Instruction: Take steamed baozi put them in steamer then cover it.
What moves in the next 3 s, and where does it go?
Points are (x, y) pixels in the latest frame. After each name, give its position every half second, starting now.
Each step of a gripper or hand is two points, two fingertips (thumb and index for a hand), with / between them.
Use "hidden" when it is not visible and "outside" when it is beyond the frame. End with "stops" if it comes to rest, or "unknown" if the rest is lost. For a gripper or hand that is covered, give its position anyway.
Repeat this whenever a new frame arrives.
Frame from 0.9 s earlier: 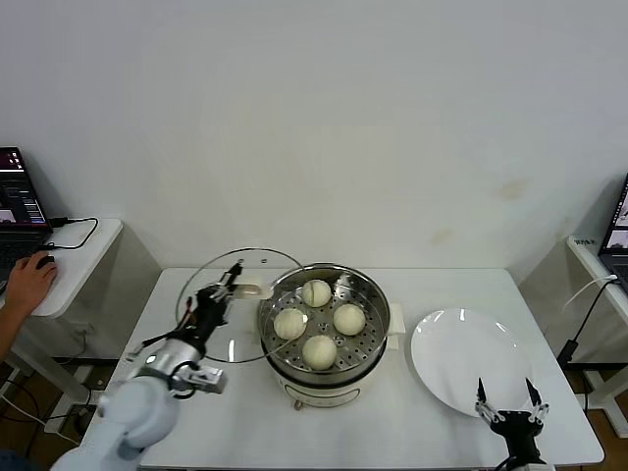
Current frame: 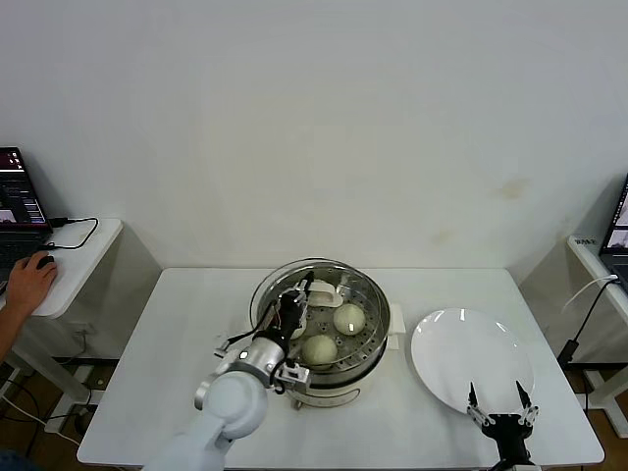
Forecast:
glass lid with white handle: (313, 311) (324, 317) stops
human hand: (11, 274)/(23, 259) (11, 274)/(23, 259) (4, 273)/(14, 255) (0, 272)/(9, 252) outside outside outside
robot's left gripper: (313, 270)/(313, 273) (325, 275)/(325, 277) (326, 275)/(326, 278) (327, 277)/(327, 280) (316, 270)/(319, 291) (281, 282)/(303, 313) (200, 341)/(248, 355)
robot's right gripper: (517, 382)/(473, 382) (517, 382)/(473, 383) (515, 382)/(472, 382) (515, 383)/(472, 383) (517, 383)/(474, 383) (517, 382)/(473, 382) (503, 378)/(460, 382)

